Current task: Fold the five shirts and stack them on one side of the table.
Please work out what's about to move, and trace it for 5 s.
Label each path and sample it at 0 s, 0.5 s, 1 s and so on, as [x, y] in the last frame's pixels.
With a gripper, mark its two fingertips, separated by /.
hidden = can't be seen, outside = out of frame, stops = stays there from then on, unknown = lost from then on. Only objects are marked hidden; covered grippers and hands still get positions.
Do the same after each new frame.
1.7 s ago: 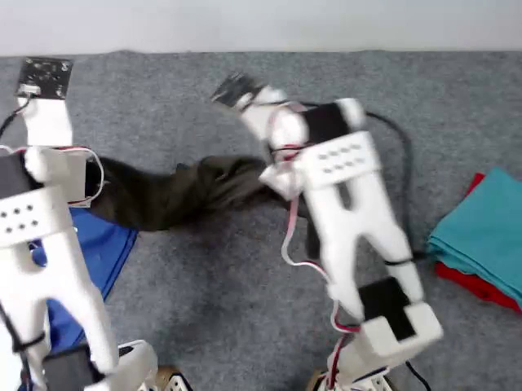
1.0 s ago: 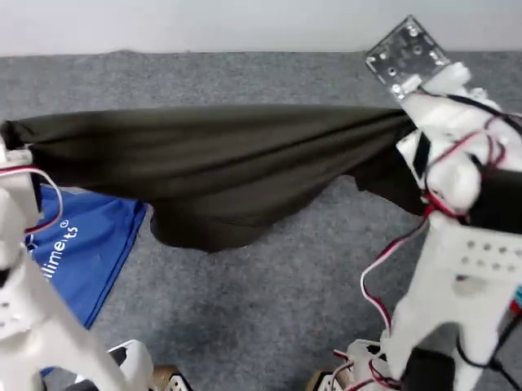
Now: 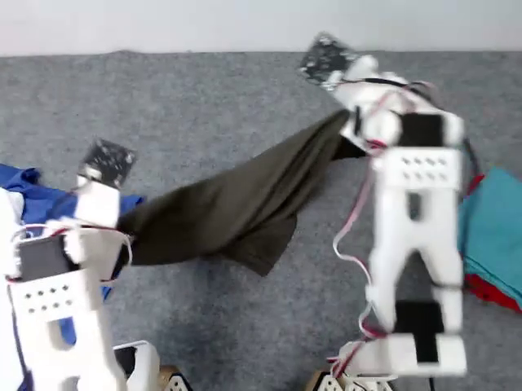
dark olive T-shirt: [241, 204] [236, 200] [232, 198] [232, 198] [232, 198] [232, 198] [232, 198] [230, 195] [244, 193] [261, 205] [271, 215]
left gripper: [122, 234]/[117, 231] [103, 234]/[98, 231] [88, 234]/[82, 231] [88, 234]/[82, 231] [88, 234]/[82, 231] [88, 234]/[82, 231] [88, 234]/[82, 231] [88, 234]/[82, 231] [111, 249]/[105, 245] [140, 262]/[129, 245] [171, 269]/[155, 243]
right gripper: [347, 122]/[352, 116] [334, 130]/[346, 120] [319, 147]/[335, 132] [290, 197]/[306, 182] [261, 247]/[277, 231] [243, 275]/[259, 259] [253, 267]/[261, 260] [255, 249]/[260, 244] [322, 210]/[327, 204] [367, 201]/[373, 195] [389, 201]/[395, 195]

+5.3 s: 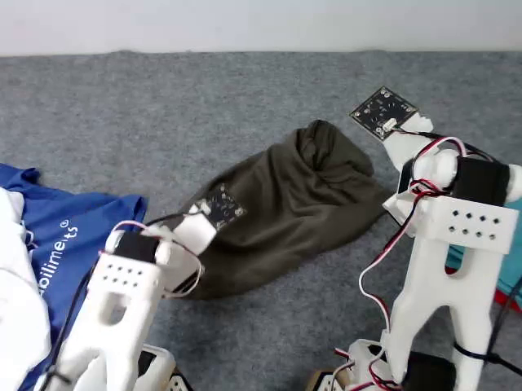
dark olive T-shirt: [272, 215] [269, 216] [272, 214] [276, 211] [280, 208] [279, 209] [279, 209] [274, 200] [268, 189] [270, 175] [295, 161]
left gripper: [192, 269]/[174, 244] [188, 222]/[174, 205] [198, 214]/[188, 203] [206, 223]/[196, 214] [204, 285]/[183, 261] [199, 285]/[181, 266] [200, 285]/[191, 277] [183, 246]/[176, 241] [161, 198]/[155, 192] [128, 147]/[122, 142] [51, 106]/[45, 101]
right gripper: [389, 201]/[395, 195] [389, 201]/[395, 195] [392, 203]/[397, 197] [393, 205]/[399, 199] [391, 208]/[397, 202] [391, 208]/[397, 202] [391, 208]/[397, 202] [397, 192]/[403, 186] [404, 173]/[410, 167] [429, 138]/[436, 132] [509, 70]/[517, 65]

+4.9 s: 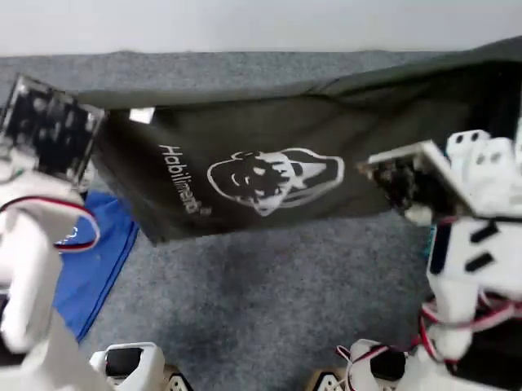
dark olive T-shirt: [298, 152] [285, 200] [302, 219] [299, 209] [293, 198] [291, 205] [292, 221] [293, 239] [294, 248] [292, 253] [290, 253]
left gripper: [61, 102]/[55, 97] [12, 122]/[5, 116] [48, 129]/[42, 122] [99, 117]/[93, 111] [125, 99]/[118, 93] [142, 108]/[135, 103] [157, 136]/[152, 131] [163, 180]/[158, 175] [163, 225]/[157, 220] [162, 251]/[156, 246] [161, 261]/[155, 257]
right gripper: [507, 61]/[515, 56] [515, 106]/[520, 100] [514, 130]/[520, 124] [457, 104]/[464, 99] [423, 85]/[430, 80] [407, 92]/[413, 87] [395, 112]/[402, 108] [391, 152]/[397, 148] [385, 226]/[391, 222] [378, 275]/[385, 270] [374, 302]/[380, 297]

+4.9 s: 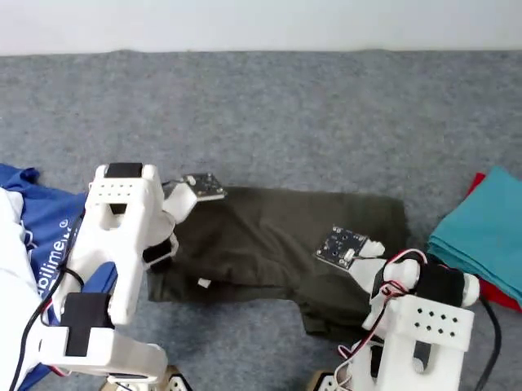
left gripper: [162, 260]/[156, 255] [158, 268]/[153, 263] [154, 260]/[145, 248] [149, 252]/[138, 233] [148, 235]/[134, 211] [172, 223]/[159, 202] [171, 217]/[160, 202] [169, 211]/[161, 201] stops
right gripper: [372, 301]/[378, 296] [380, 306]/[387, 301] [388, 294]/[398, 285] [395, 282]/[410, 268] [394, 263]/[412, 244] [368, 230]/[389, 218] [372, 220]/[393, 209] [375, 209]/[396, 201] [380, 199]/[400, 192] [383, 205]/[403, 200] [373, 204]/[381, 202]

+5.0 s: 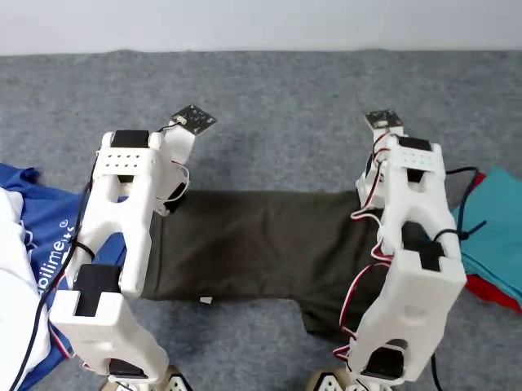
dark olive T-shirt: [294, 254] [293, 250] [291, 245] stops
left gripper: [168, 208]/[162, 203] [190, 210]/[183, 200] [212, 212]/[203, 196] [243, 221]/[234, 200] [320, 274]/[319, 252] [354, 307]/[357, 286] [363, 306]/[365, 286] [365, 299]/[367, 281] [359, 301]/[360, 289] [358, 294]/[358, 286] [344, 261]/[343, 254]
right gripper: [373, 204]/[381, 202] [387, 188]/[399, 185] [401, 172]/[416, 168] [436, 170]/[455, 167] outside outside outside outside outside outside outside

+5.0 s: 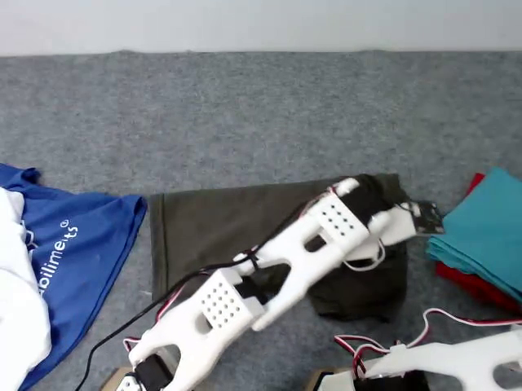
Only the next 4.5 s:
left gripper: [344, 261]/[343, 254] [328, 239]/[326, 231] [305, 214]/[302, 208] [300, 214]/[294, 203] [294, 214]/[287, 199] [292, 220]/[284, 203] [292, 231]/[285, 213] [325, 261]/[323, 242] [346, 286]/[346, 267] [359, 308]/[361, 289]

